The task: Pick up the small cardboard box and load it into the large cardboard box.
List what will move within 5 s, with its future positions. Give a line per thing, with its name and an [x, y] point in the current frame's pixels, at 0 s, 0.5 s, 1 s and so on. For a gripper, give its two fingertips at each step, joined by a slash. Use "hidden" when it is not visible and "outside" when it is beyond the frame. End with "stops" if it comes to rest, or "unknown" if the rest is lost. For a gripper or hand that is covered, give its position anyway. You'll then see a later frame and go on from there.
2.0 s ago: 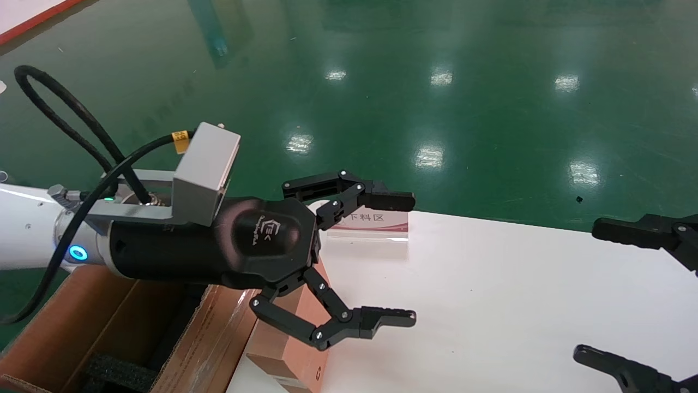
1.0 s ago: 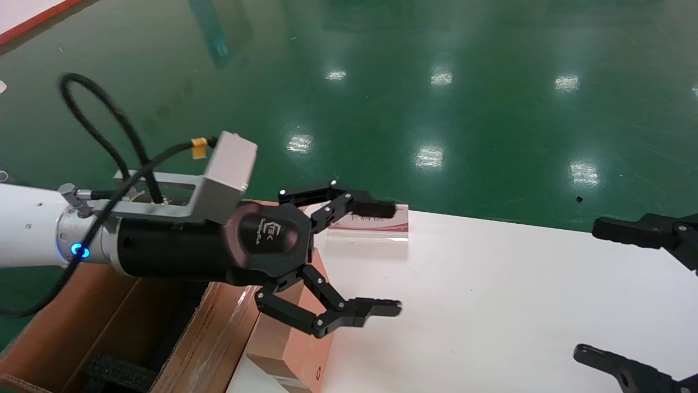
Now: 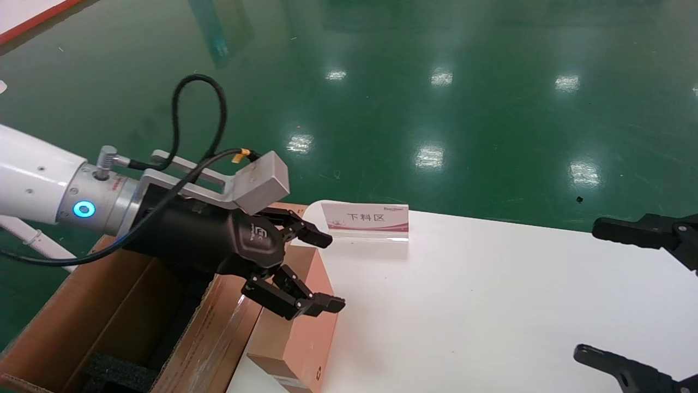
small cardboard box: [293, 323] [293, 323] [293, 323] [293, 323] [293, 323] [292, 323] [288, 322] [287, 322] [287, 322] [277, 293] [254, 216]
robot's left gripper: [342, 296]/[336, 239] [331, 305]/[325, 251] [320, 303]/[310, 253] [301, 324]/[285, 275] [297, 341]/[275, 293] [306, 350]/[284, 304] [300, 351]/[280, 306] [300, 351]/[280, 307] [300, 348]/[282, 310] [299, 336]/[289, 315] [294, 249]/[286, 235]
robot's right gripper: outside outside outside outside outside outside outside outside outside outside/[693, 318] [677, 364]/[680, 341]

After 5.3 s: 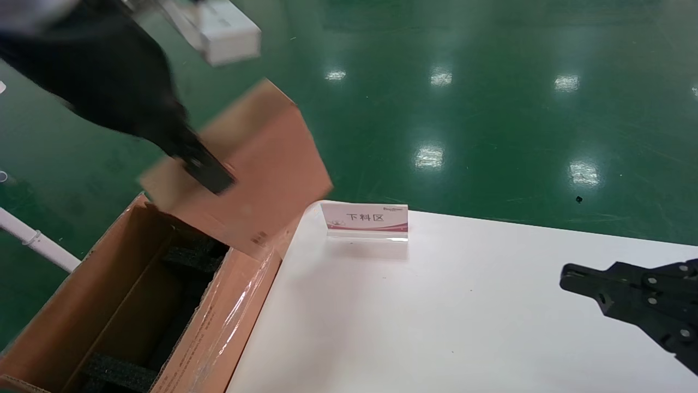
small cardboard box: [240, 170] [156, 212] [86, 255] [78, 284] [73, 304] [65, 308] [63, 308] [68, 300] stops
robot's left gripper: [246, 196]/[235, 180] [143, 215]/[130, 201] [97, 256]/[83, 246] [84, 280]/[71, 272] [80, 297]/[67, 291] [72, 304]/[60, 297] [71, 305]/[58, 298] [76, 299]/[64, 291] [83, 294]/[71, 286] stops
robot's right gripper: [677, 357]/[678, 347] [677, 356]/[678, 348] [677, 357]/[678, 347] [678, 375]/[683, 332] outside outside outside stops

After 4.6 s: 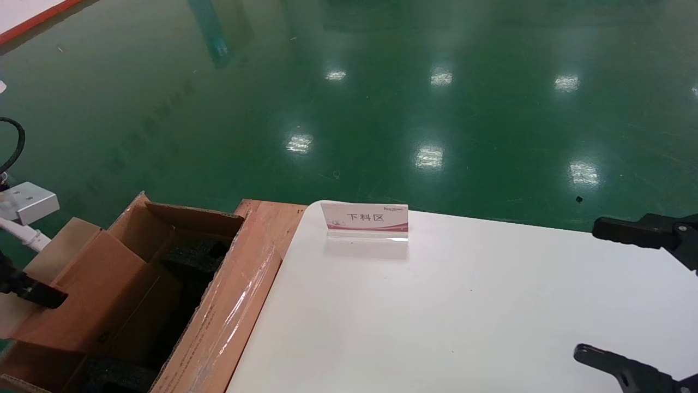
small cardboard box: [71, 291] [69, 298] [79, 292] [81, 292] [84, 289] [94, 279] [95, 284] [93, 293] [99, 304] [135, 325] [156, 337]
robot's left gripper: [80, 290]/[68, 282] [80, 292]/[68, 285] [91, 287]/[79, 280] [93, 288]/[83, 282] [96, 283]/[86, 278] [104, 269]/[94, 264] [107, 276]/[97, 272] [102, 292]/[92, 287] [100, 297]/[88, 292] [105, 298]/[83, 288] [160, 261]/[132, 239]

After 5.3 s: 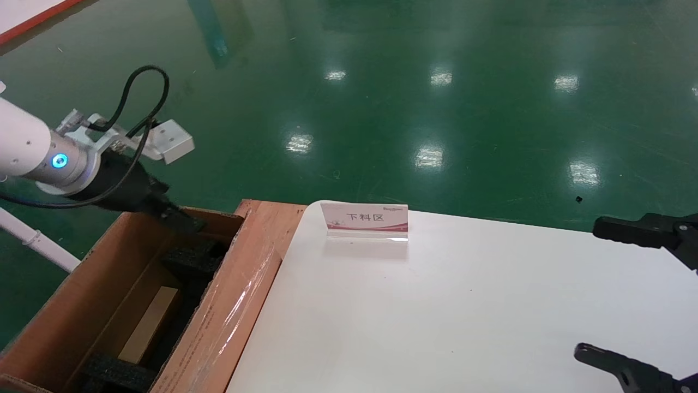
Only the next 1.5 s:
robot's left gripper: [210, 224]/[183, 195] [259, 215]/[235, 182] [327, 255]/[311, 214] [390, 297]/[380, 240]

